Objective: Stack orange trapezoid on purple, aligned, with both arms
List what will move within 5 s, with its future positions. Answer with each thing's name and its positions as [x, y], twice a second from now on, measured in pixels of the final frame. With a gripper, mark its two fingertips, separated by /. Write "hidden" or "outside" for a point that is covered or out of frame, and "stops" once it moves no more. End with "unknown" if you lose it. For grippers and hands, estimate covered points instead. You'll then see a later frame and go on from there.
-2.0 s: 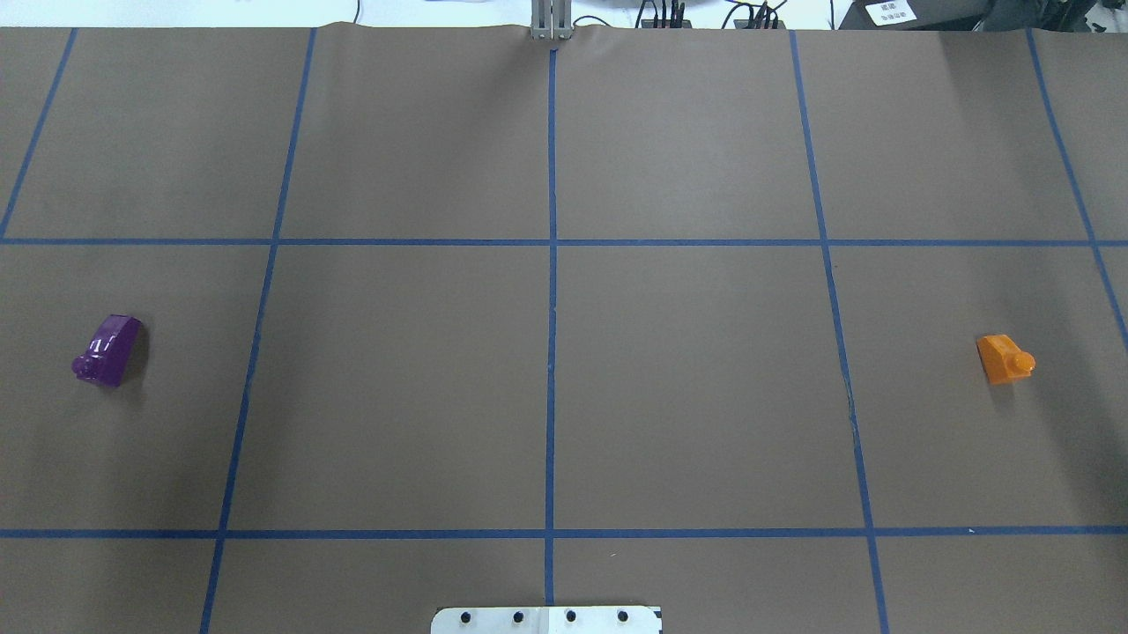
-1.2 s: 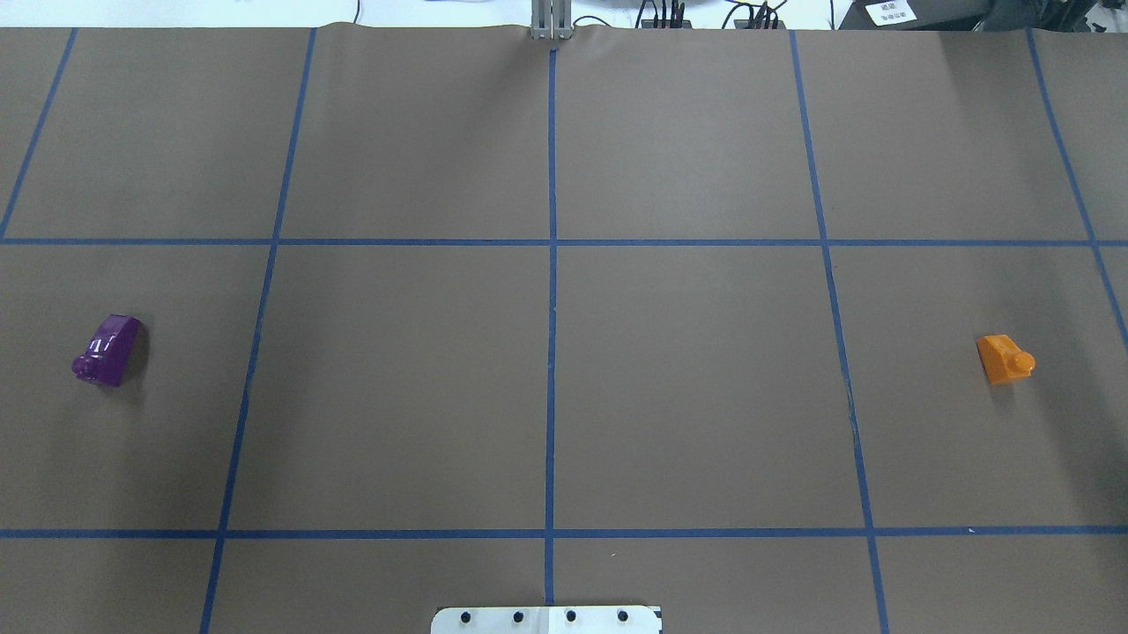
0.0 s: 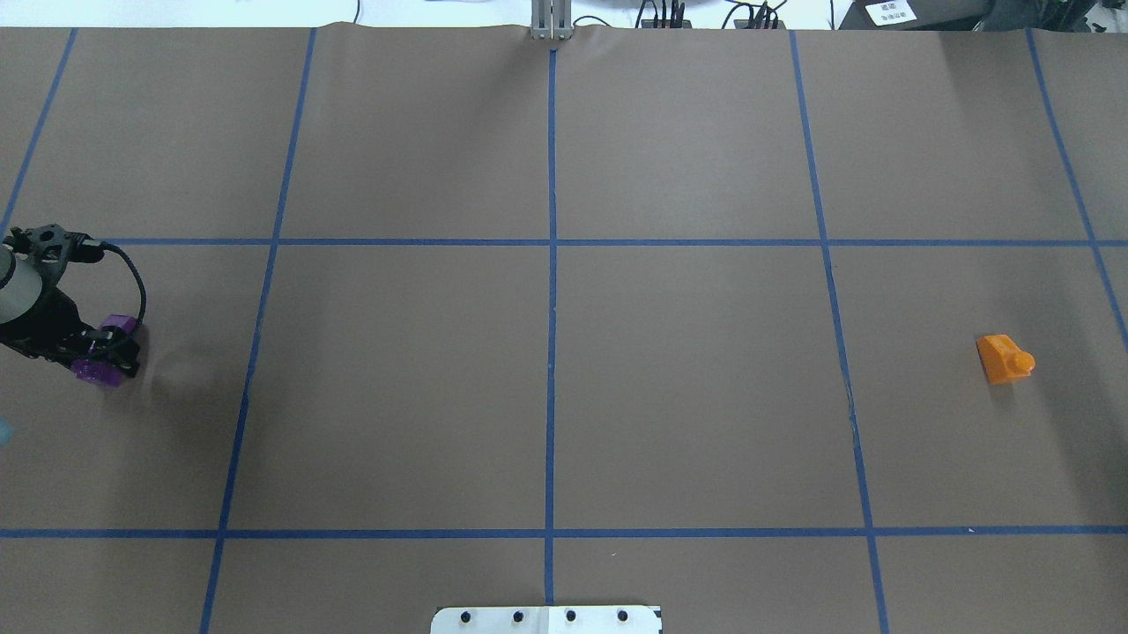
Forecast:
purple trapezoid block: [107, 350] [159, 324] [225, 302] [439, 334] [543, 340] [573, 337] [560, 326] stops
robot's left gripper: [72, 363]/[133, 369] [100, 378]/[124, 381] [192, 337]/[217, 338] [409, 365]/[435, 365] [545, 371]/[570, 373] [560, 367]/[584, 368] [545, 350]/[569, 350] [544, 353]/[567, 353] [535, 352]/[574, 352] [531, 330]/[597, 328] [536, 301]/[608, 295]
robot's right gripper: outside outside outside outside outside outside outside outside outside outside [1085, 315]/outside

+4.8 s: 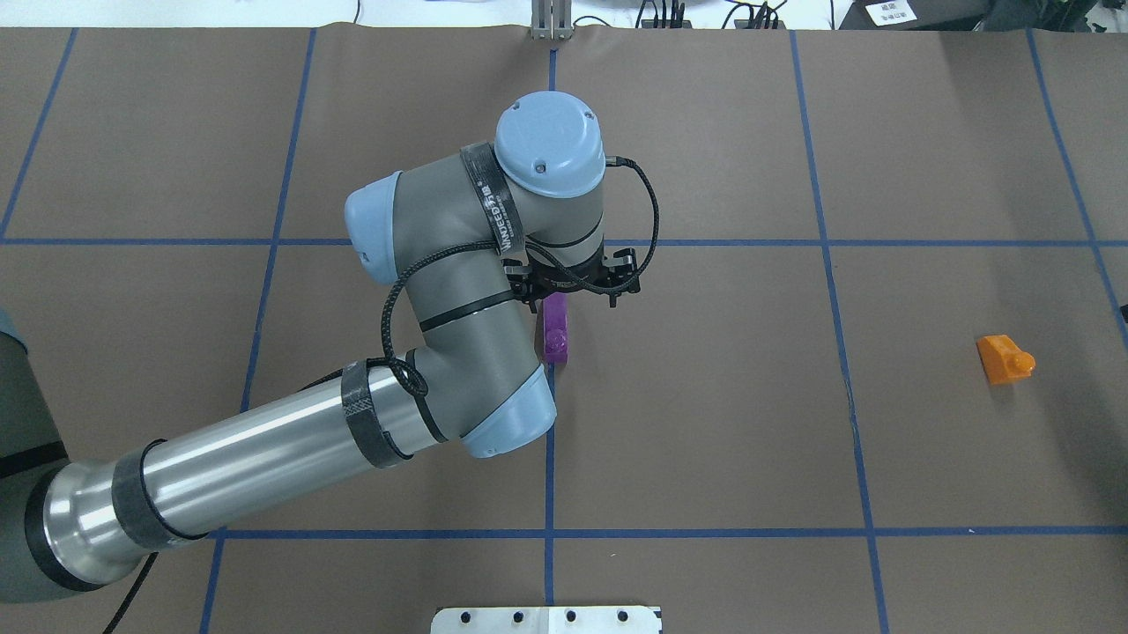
orange trapezoid block: [1005, 359] [1005, 359] [1005, 359] [1005, 359] [1005, 359] [1005, 359] [975, 332] [901, 291] [734, 302] [603, 326] [559, 326]
robot's left gripper: [536, 310]/[606, 306] [535, 299]/[608, 291] [535, 299]/[607, 291] [533, 304]/[605, 295] [527, 309]/[599, 300] [527, 310]/[598, 301] [527, 308]/[598, 299] [499, 308]/[572, 298] [376, 319]/[449, 319] [288, 319]/[360, 327] [285, 319]/[356, 328]
robot's right gripper: outside [1037, 317]/[1100, 316] [994, 339]/[1056, 331] [981, 358]/[1042, 347] [988, 370]/[1044, 358] [989, 376]/[1036, 366] [976, 354]/[998, 349] [885, 299]/[909, 299] [702, 314]/[726, 317] [571, 338]/[597, 341] [542, 342]/[567, 345]

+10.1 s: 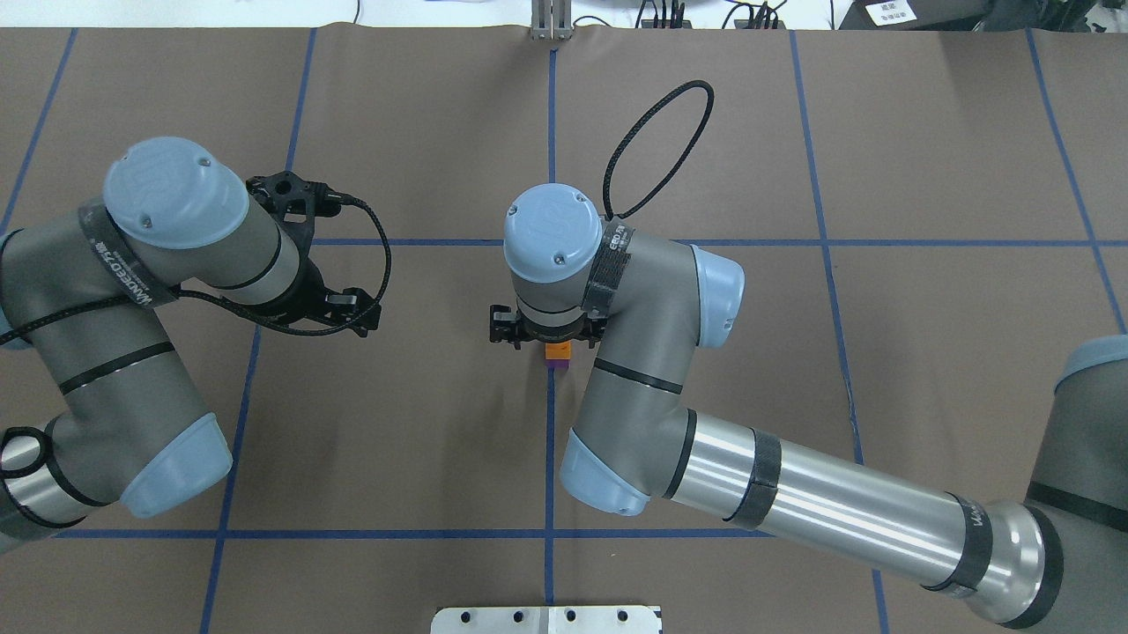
robot's left gripper: [291, 321]/[362, 329] [283, 313]/[355, 322] [142, 247]/[216, 258] outside/[1, 217] outside outside outside outside outside outside outside
robot's right gripper: [521, 343]/[585, 341] [577, 325]/[649, 326] [779, 279]/[852, 282] [1026, 236]/[1098, 229] outside outside stops

